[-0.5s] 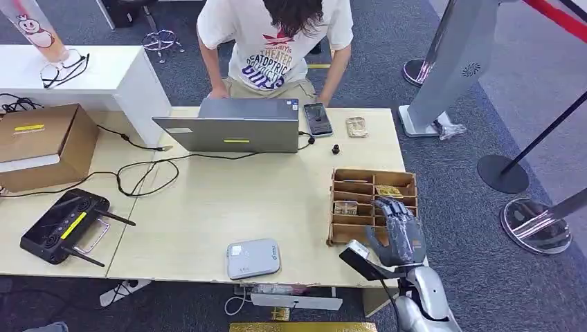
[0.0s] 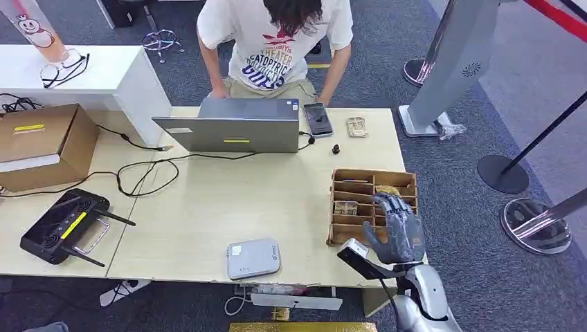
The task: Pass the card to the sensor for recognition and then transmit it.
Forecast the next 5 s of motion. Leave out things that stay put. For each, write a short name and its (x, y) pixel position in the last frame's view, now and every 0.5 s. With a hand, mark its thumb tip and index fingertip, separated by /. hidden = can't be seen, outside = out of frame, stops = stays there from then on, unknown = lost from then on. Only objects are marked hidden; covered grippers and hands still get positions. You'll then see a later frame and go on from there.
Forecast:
yellow printed card: hidden hidden hidden hidden (394, 227) (395, 227) (395, 227) (396, 227) (396, 221) (397, 204) (411, 156)
five-fingered robot hand: (366, 224)/(373, 196) (373, 226)/(380, 200) (380, 228)/(386, 204) (388, 230)/(395, 207) (393, 231)/(401, 210) (398, 235)/(405, 215) (401, 234)/(405, 220) (404, 232)/(405, 225) (405, 227)/(405, 220) (410, 209)/(410, 202) (426, 163)/(425, 154)

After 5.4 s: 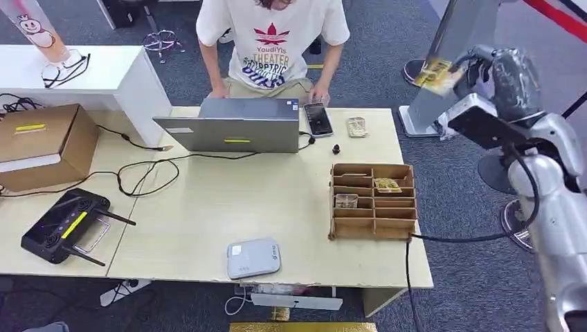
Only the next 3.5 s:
yellow printed card: (438, 76) (448, 32) (408, 40) (376, 54) (344, 69) (328, 75) (326, 75) hidden
yellow printed card: hidden (358, 115) (357, 127) stops
five-fingered robot hand: (459, 87)/(452, 69) (471, 42)/(463, 22) (428, 45)/(420, 31) (396, 57)/(392, 43) (363, 69)/(364, 56) (348, 82)/(357, 45) (345, 90)/(362, 31) (346, 90)/(363, 31)
human hand on the left: (227, 98)/(218, 105) (227, 98)/(218, 105) (227, 98)/(218, 105) (225, 98)/(218, 104) (224, 97)/(218, 103) (234, 91)/(229, 97) (251, 87)/(251, 94) (260, 90)/(266, 98)
human hand on the right: (310, 97)/(315, 103) (353, 106)/(364, 108) (355, 119)/(368, 120) (345, 99)/(355, 100) (335, 78)/(343, 79) (328, 72)/(335, 74) (318, 85)/(325, 87) (309, 100)/(316, 101)

